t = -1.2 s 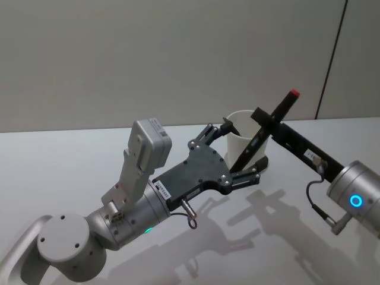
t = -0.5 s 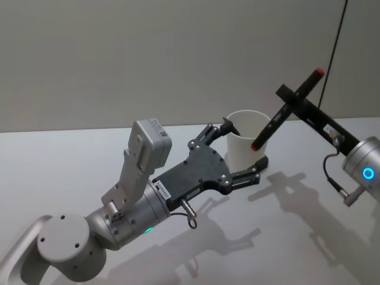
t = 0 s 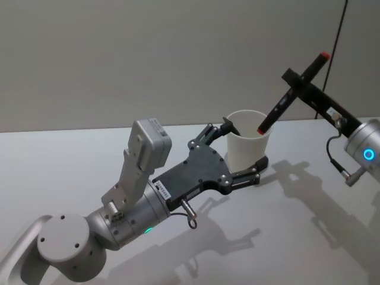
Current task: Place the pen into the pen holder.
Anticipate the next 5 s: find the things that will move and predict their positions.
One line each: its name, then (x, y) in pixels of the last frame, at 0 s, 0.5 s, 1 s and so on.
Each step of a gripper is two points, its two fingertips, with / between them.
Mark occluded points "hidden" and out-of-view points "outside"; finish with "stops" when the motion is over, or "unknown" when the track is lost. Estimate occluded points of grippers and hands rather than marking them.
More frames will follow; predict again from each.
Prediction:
black marker pen with red ends: (293, 93) (291, 87) (283, 85) (274, 87) (267, 90) (261, 100) (256, 127) stops
robot's left gripper: (232, 126)/(265, 160) (232, 126)/(265, 160) (232, 126)/(265, 160) (232, 126)/(265, 160) (232, 126)/(265, 160) (232, 126)/(265, 160) (232, 126)/(265, 160) (232, 126)/(265, 160) (232, 126)/(265, 160) (231, 125)/(263, 159) (210, 116)/(244, 144)
robot's right gripper: (288, 72)/(294, 75) (286, 66)/(291, 69) (277, 65)/(283, 67) (267, 67)/(273, 69) (259, 72)/(265, 73) (253, 73)/(261, 73) (244, 73)/(265, 72) (240, 74)/(269, 73) (249, 70)/(279, 68) (269, 66)/(302, 64) (276, 86)/(310, 81)

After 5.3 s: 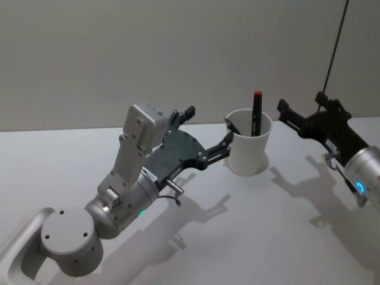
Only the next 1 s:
robot's left gripper: (194, 111)/(230, 136) (168, 103)/(205, 124) (158, 100)/(196, 120)
robot's right gripper: (281, 102)/(318, 94) (290, 125)/(330, 114) (292, 132)/(333, 119)

